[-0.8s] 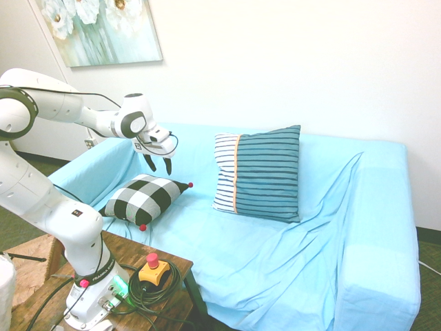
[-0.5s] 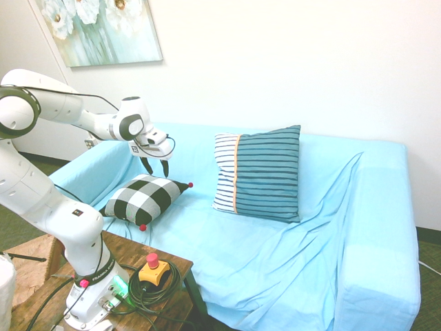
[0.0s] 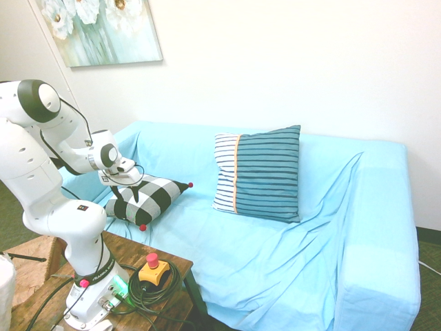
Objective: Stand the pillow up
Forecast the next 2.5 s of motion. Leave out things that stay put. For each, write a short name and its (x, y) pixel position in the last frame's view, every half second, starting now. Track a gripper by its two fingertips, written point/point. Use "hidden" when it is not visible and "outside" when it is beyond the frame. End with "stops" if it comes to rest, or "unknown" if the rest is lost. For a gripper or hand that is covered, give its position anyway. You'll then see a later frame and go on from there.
black and white checkered pillow: (144, 199) (144, 199) (145, 198) (150, 190) (162, 175) (172, 166)
gripper: (140, 200)/(126, 199) (122, 221)/(108, 221) (124, 230)/(112, 228) (132, 212)/(121, 209) (154, 169)/(143, 168) (170, 145)/(159, 144)

